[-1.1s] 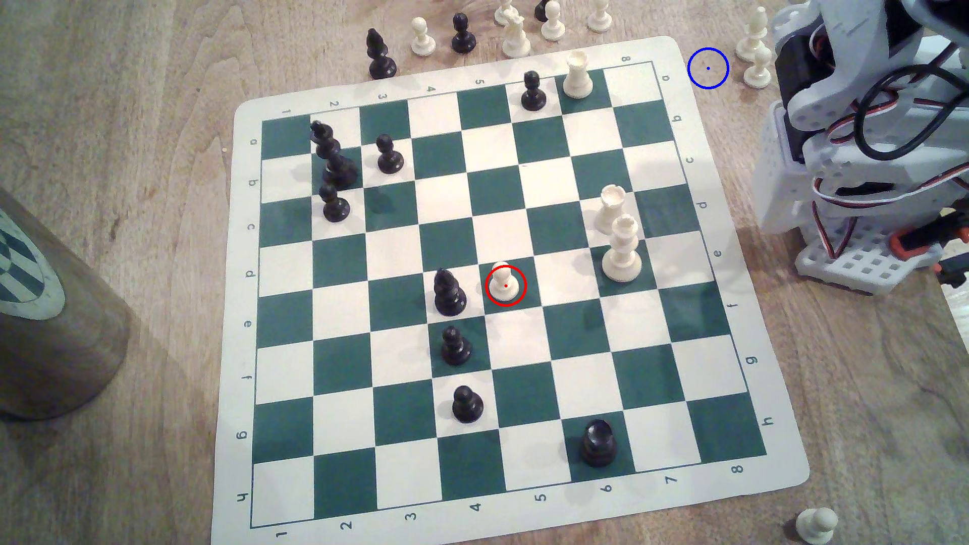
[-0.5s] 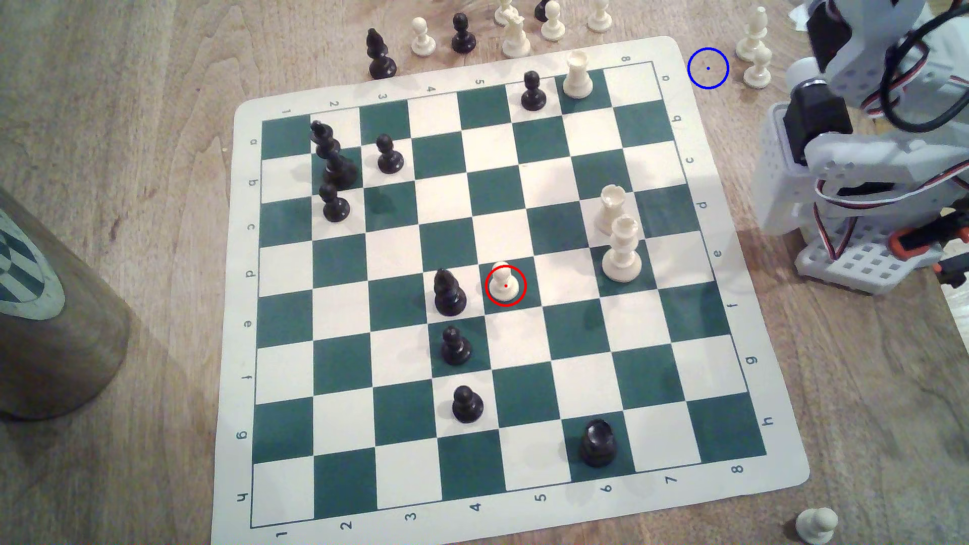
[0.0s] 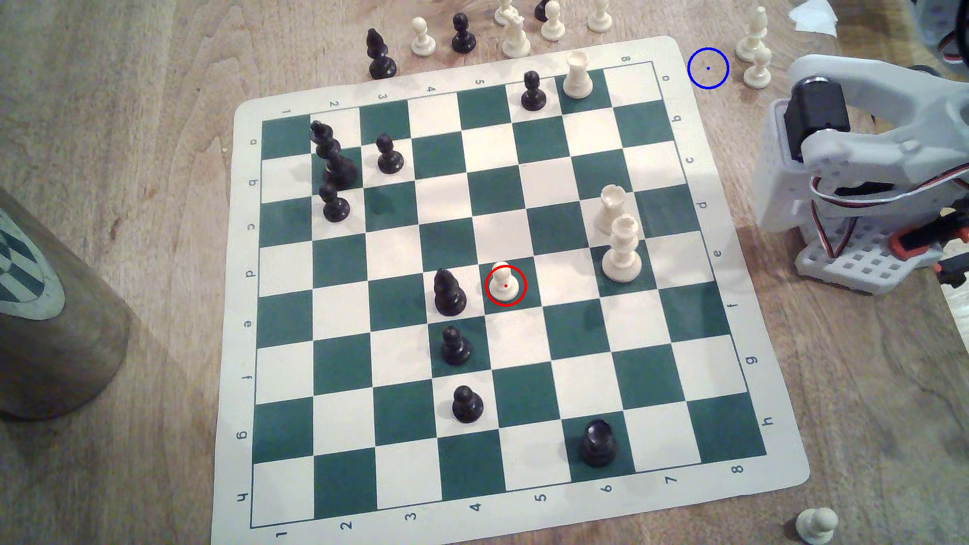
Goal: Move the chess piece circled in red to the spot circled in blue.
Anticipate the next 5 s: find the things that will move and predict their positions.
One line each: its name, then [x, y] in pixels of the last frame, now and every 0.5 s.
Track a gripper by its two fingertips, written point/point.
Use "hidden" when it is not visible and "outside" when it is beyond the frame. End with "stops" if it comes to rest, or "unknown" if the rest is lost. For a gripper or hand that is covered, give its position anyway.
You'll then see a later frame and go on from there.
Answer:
white chess pawn: [504, 282] [504, 282] [504, 282] [504, 282] [504, 282] [504, 282] [504, 282] [504, 281] [498, 267] [482, 189] [542, 57]
white robot gripper with red fingertips: outside outside outside [507, 242]/[510, 183] [502, 265]/[511, 213] [495, 293]/[513, 250] [492, 304]/[513, 274] [497, 289]/[510, 274] [490, 275]/[504, 260] [476, 197]/[488, 181] [536, 60]/[549, 48]

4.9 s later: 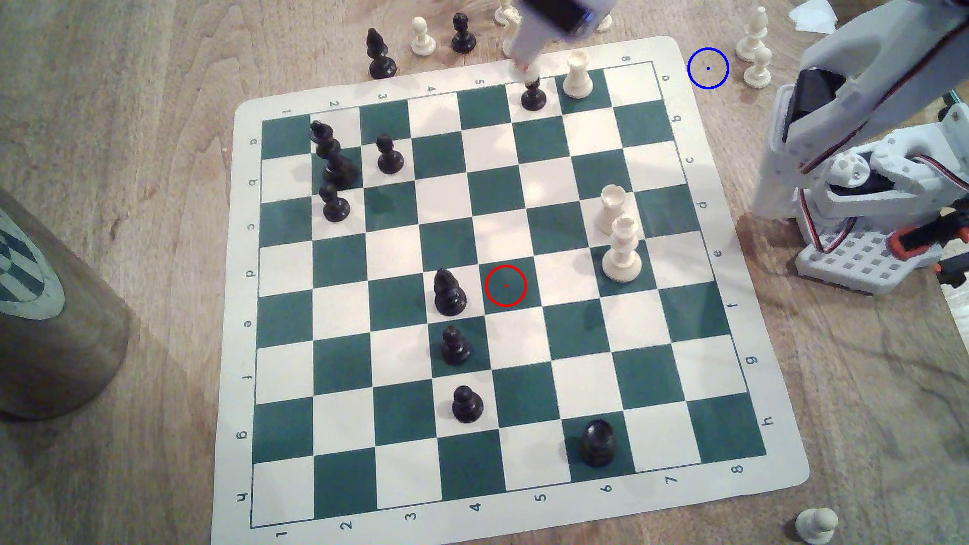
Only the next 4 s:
white chess pawn: [525, 67] [610, 20] [667, 19] [698, 41] [706, 65] stops
white robot gripper with red fingertips: [519, 70]/[531, 58] [601, 20]/[618, 12] [658, 18]/[676, 11] [689, 40]/[709, 31] [696, 63]/[717, 52] [697, 65]/[718, 54] [689, 70]/[718, 54] [673, 70]/[718, 47] [668, 64]/[719, 36]

